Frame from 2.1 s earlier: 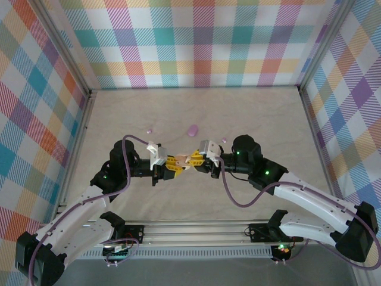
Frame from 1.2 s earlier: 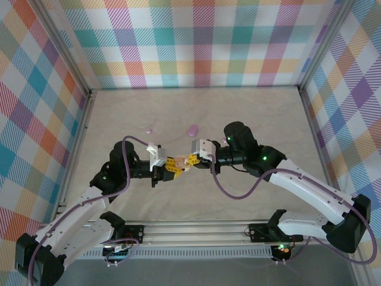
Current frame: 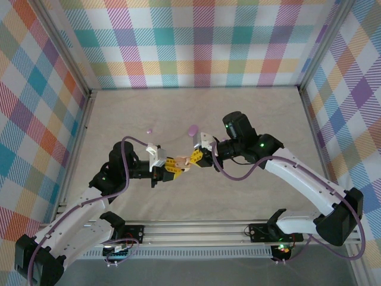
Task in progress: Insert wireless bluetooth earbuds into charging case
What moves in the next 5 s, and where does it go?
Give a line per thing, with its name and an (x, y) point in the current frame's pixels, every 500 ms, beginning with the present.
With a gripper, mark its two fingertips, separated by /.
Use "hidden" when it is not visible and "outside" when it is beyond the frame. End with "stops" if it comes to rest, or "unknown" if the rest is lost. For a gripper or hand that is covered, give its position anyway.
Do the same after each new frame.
peach earbud charging case: (181, 163) (181, 161) (180, 157) (179, 152) (178, 150) (173, 147) (161, 147) (155, 151) (152, 153) stops
cream wireless earbud: (188, 161) (189, 159) (188, 156) (189, 162) (190, 194) (183, 194) (183, 194) (183, 194) hidden hidden hidden
robot's left gripper: (181, 167)/(181, 169) (181, 164)/(181, 167) (180, 159)/(180, 162) (178, 155)/(179, 158) (178, 154)/(179, 156) (175, 149)/(177, 152) (161, 153)/(163, 155) (155, 156)/(157, 158) (152, 158)/(154, 160) stops
robot's right gripper: (190, 159)/(190, 158) (193, 155)/(193, 154) (193, 151)/(193, 151) (192, 145)/(192, 145) (192, 138)/(192, 138) (204, 146)/(208, 145) (192, 179)/(195, 173) (182, 193)/(183, 186) (181, 192)/(181, 185) (183, 196)/(182, 188) (183, 196)/(182, 189)

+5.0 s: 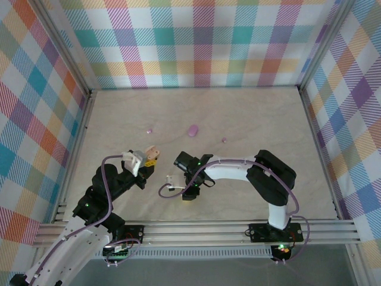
peach earbud charging case: (151, 154) (151, 154) (154, 153) (172, 150) (177, 149) stops
robot's left gripper: (152, 159)/(154, 161) (152, 160)/(154, 162) (155, 159)/(157, 161) (173, 155)/(174, 157) (181, 153)/(182, 155) stops
robot's right gripper: (183, 196)/(182, 189) (183, 191)/(183, 186) (195, 161)/(197, 159) (200, 140)/(203, 138) (186, 136)/(188, 134) (182, 138)/(184, 135) (181, 140)/(183, 137) (181, 140)/(183, 137) (181, 141)/(184, 138) (182, 143)/(185, 139) (184, 145)/(187, 141)

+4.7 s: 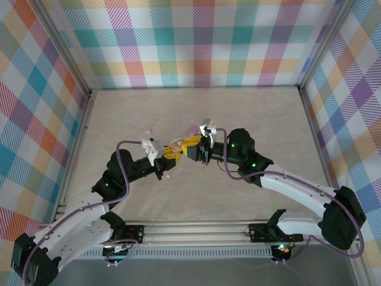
peach earbud charging case: (176, 146) (176, 146) (177, 147) (178, 149) (180, 151) (181, 152) (181, 152) (182, 153) (183, 154) (186, 159) (188, 160)
cream wireless earbud: (180, 143) (180, 143) (180, 144) (182, 146) hidden hidden hidden hidden (187, 150) (190, 155) (192, 156)
robot's left gripper: (178, 151)/(180, 153) (178, 151)/(180, 154) (178, 152)/(180, 154) (180, 154)/(181, 156) (182, 155)/(184, 157) (183, 156)/(184, 158) (184, 156)/(185, 159) (184, 157)/(185, 160) (184, 158)/(185, 161) (186, 163)/(186, 166) (188, 163)/(189, 166)
robot's right gripper: (182, 144)/(185, 140) (186, 146)/(189, 142) (182, 138)/(189, 131) (184, 145)/(189, 136) (182, 147)/(186, 138) (181, 151)/(185, 141) (183, 149)/(185, 142) (187, 149)/(189, 145) (190, 148)/(190, 148) (194, 154)/(194, 154) (197, 156)/(197, 155)

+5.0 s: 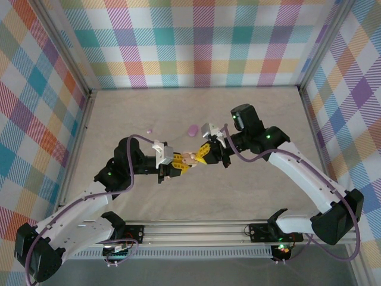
robot's right gripper: (197, 156)/(197, 155) (199, 161)/(198, 154) (204, 152)/(206, 141) (197, 158)/(200, 144) (194, 158)/(198, 143) (196, 154)/(201, 141) (196, 148)/(201, 137) (196, 149)/(200, 139) (203, 135)/(208, 131) (194, 146)/(200, 142) (193, 147)/(198, 144)

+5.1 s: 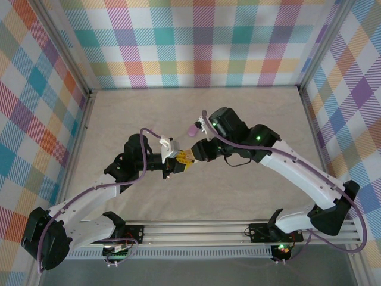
peach earbud charging case: (190, 156) (190, 157) (190, 158) (190, 159) (190, 160) (190, 159) (182, 157) (171, 160) (164, 163) stops
cream wireless earbud: hidden hidden hidden hidden (195, 159) (195, 159) (188, 155) (176, 159) (169, 162) stops
robot's left gripper: (191, 159)/(191, 162) (191, 159)/(191, 162) (191, 160)/(191, 163) (191, 162)/(192, 164) (191, 162)/(192, 165) (191, 162)/(191, 164) (182, 160)/(183, 162) (169, 164)/(171, 167) (164, 168)/(165, 171) stops
robot's right gripper: (193, 149)/(198, 146) (192, 151)/(198, 148) (193, 152)/(197, 150) (195, 156)/(198, 153) (197, 162)/(199, 155) (205, 150)/(209, 142) (214, 145)/(220, 145) (182, 162)/(188, 161) (164, 175)/(170, 172) (164, 175)/(170, 172) (167, 174)/(171, 172)

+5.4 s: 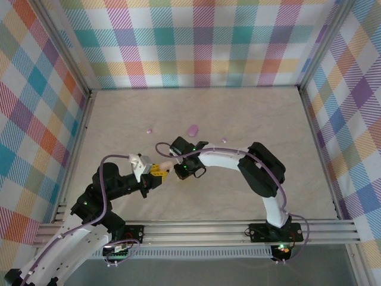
peach earbud charging case: (165, 167) (168, 166) (171, 164) (177, 165) (178, 165) (178, 164) (176, 162) (175, 162) stops
robot's left gripper: (164, 170)/(166, 172) (167, 168)/(168, 170) (170, 167)/(171, 169) (176, 167)/(177, 169) (178, 168)/(178, 170) (178, 169)/(179, 171) (176, 166)/(177, 169) (174, 167)/(176, 169) (173, 168)/(175, 170) stops
robot's right gripper: (179, 172)/(182, 170) (197, 167)/(200, 165) (204, 168)/(210, 164) (187, 165)/(193, 153) (182, 163)/(189, 151) (188, 151)/(195, 141) (205, 142)/(215, 139) (204, 165)/(211, 166) (197, 169)/(203, 170) (195, 167)/(201, 165) (198, 174)/(204, 173)

